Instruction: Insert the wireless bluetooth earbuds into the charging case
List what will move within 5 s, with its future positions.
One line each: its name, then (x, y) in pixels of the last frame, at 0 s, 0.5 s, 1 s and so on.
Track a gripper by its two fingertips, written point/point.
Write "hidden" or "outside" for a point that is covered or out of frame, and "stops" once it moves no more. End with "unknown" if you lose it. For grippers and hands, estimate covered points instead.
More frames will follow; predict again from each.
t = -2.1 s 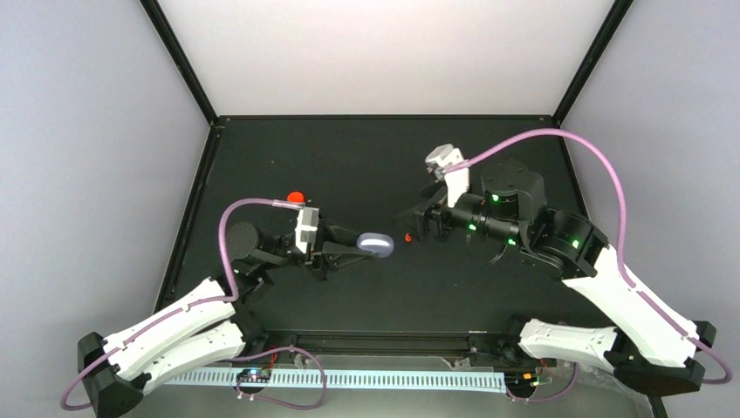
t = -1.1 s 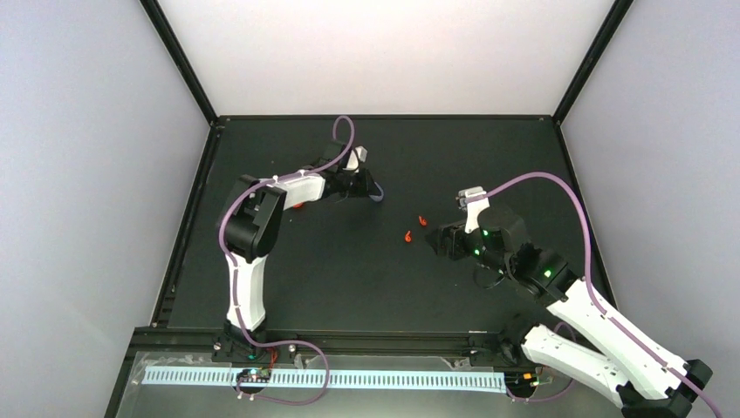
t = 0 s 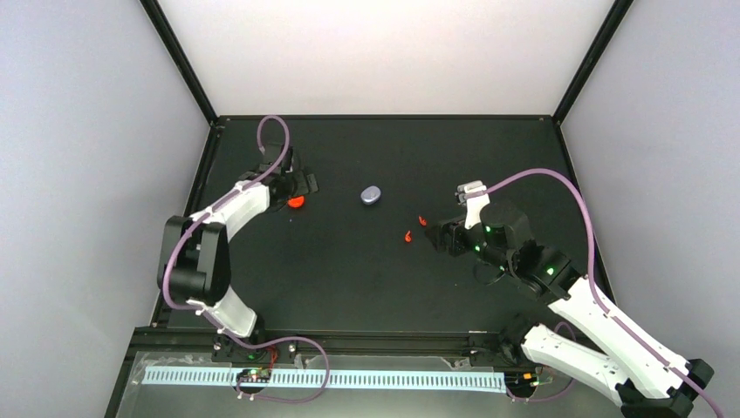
orange charging case: (296, 200) (296, 200) (297, 199) (302, 199) hidden (305, 199) (305, 199) (307, 198) (319, 210) (335, 228) (350, 247)
left gripper: (313, 176)/(318, 191) (302, 189)/(315, 187) (293, 195)/(311, 193) (294, 198)/(313, 198) (339, 213)/(352, 215) (310, 189)/(329, 189) (299, 192)/(320, 192) (298, 194)/(318, 194) (310, 206)/(329, 208) (327, 225)/(345, 228) (344, 245)/(361, 249)
right gripper: (423, 229)/(434, 245) (424, 228)/(434, 245) (427, 227)/(437, 244) (432, 228)/(442, 246) (430, 232)/(441, 249) (428, 231)/(438, 248) (427, 231)/(437, 248) (427, 231)/(437, 248) (428, 231)/(437, 248) (429, 234)/(438, 252) (430, 242)/(439, 259)

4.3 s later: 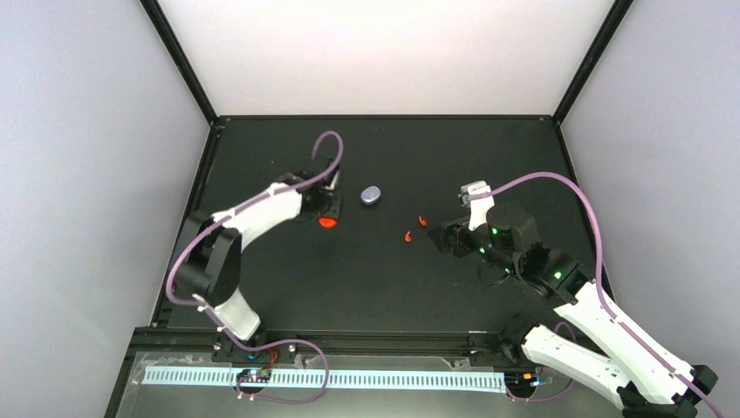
orange charging case: (327, 219) (343, 238) (359, 257) (374, 275) (375, 274) (373, 274) (371, 273) (370, 272) (370, 272) hidden hidden
left gripper: (319, 216)/(338, 218) (336, 235)/(354, 239) (353, 255)/(370, 260) (368, 273)/(383, 280) (348, 248)/(344, 267) (345, 250)/(339, 268) (346, 252)/(340, 269) (344, 250)/(337, 269) stops
right gripper: (428, 231)/(437, 248) (429, 238)/(439, 255) (431, 246)/(440, 262) (431, 253)/(440, 269) (403, 247)/(399, 262) (388, 252)/(389, 269) (375, 261)/(381, 279) (359, 260)/(366, 279) (348, 256)/(354, 275) (350, 267)/(358, 286) (350, 270)/(359, 289)

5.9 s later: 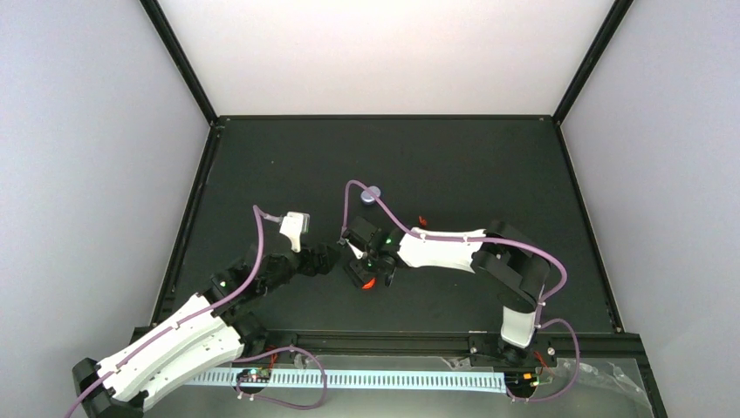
orange charging case: (367, 279) hidden hidden (368, 277) (368, 277) hidden hidden hidden hidden (393, 259) (395, 255)
left gripper: (341, 251)/(333, 269) (340, 253)/(331, 271) (337, 256)/(328, 273) (334, 257)/(324, 276) (335, 259)/(325, 277) (337, 260)/(327, 277) (338, 260)/(328, 277) (336, 260)/(326, 277) (339, 258)/(329, 275) (359, 249)/(351, 263) (389, 245)/(386, 256)
right gripper: (346, 270)/(358, 288) (351, 274)/(363, 290) (348, 268)/(357, 284) (339, 258)/(345, 276) (348, 270)/(355, 288) (356, 276)/(365, 294) (352, 276)/(368, 291) (354, 277)/(372, 292) (367, 275)/(381, 291) (391, 253)/(388, 270) (394, 248)/(390, 266)

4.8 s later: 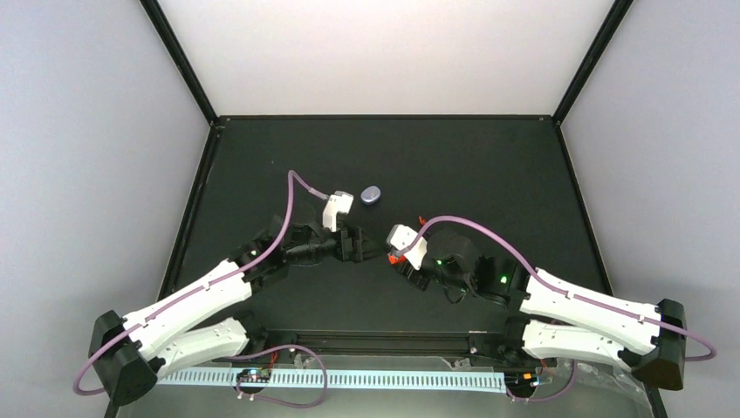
orange charging case: (395, 255) (394, 255) hidden hidden hidden (376, 234) (353, 247) (352, 256) (350, 255) (349, 251) (350, 248)
left gripper: (385, 245)/(382, 254) (394, 246)/(392, 260) (398, 245)/(395, 260) (397, 242)/(395, 257) (391, 238)/(390, 252) (376, 231)/(380, 242) (352, 241)/(356, 256) (351, 251)/(355, 267) (349, 248)/(351, 265) stops
right gripper: (394, 248)/(391, 266) (394, 248)/(390, 266) (393, 247)/(387, 262) (391, 246)/(386, 261) (393, 242)/(386, 259) (401, 232)/(384, 258) (392, 229)/(379, 266) (379, 226)/(367, 267) (369, 224)/(357, 265) (365, 220)/(353, 262) (369, 211)/(355, 252)

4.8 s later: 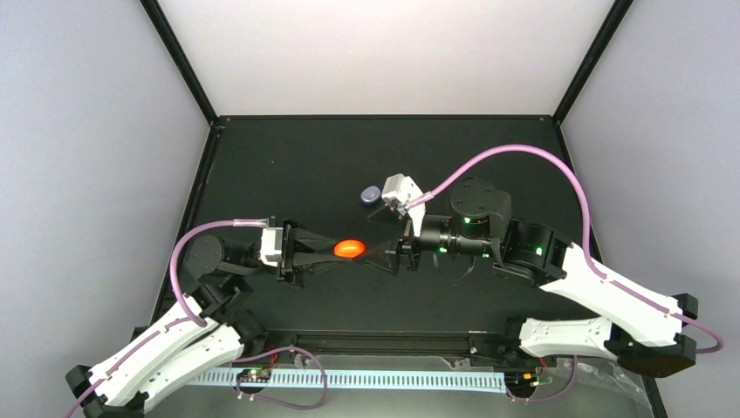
orange charging case: (349, 248) (350, 249) (348, 252) (338, 263) stops
left gripper: (349, 242)/(351, 260) (349, 247)/(351, 264) (346, 250)/(348, 268) (337, 262)/(339, 278) stops
right gripper: (367, 217)/(354, 259) (373, 208)/(358, 248) (387, 201)/(369, 241) (418, 216)/(419, 230) (415, 215)/(413, 229) (408, 220)/(405, 234) (398, 223)/(395, 239) stops

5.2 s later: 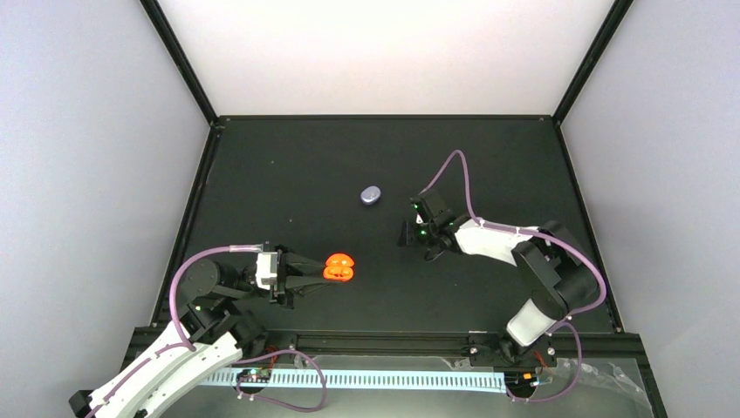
right gripper: (402, 229)/(399, 245) (390, 224)/(385, 239) (383, 213)/(379, 229) (383, 206)/(380, 223) (385, 216)/(382, 232) (387, 228)/(385, 245) (383, 228)/(390, 238) (381, 229)/(392, 236) (381, 233)/(393, 240) stops

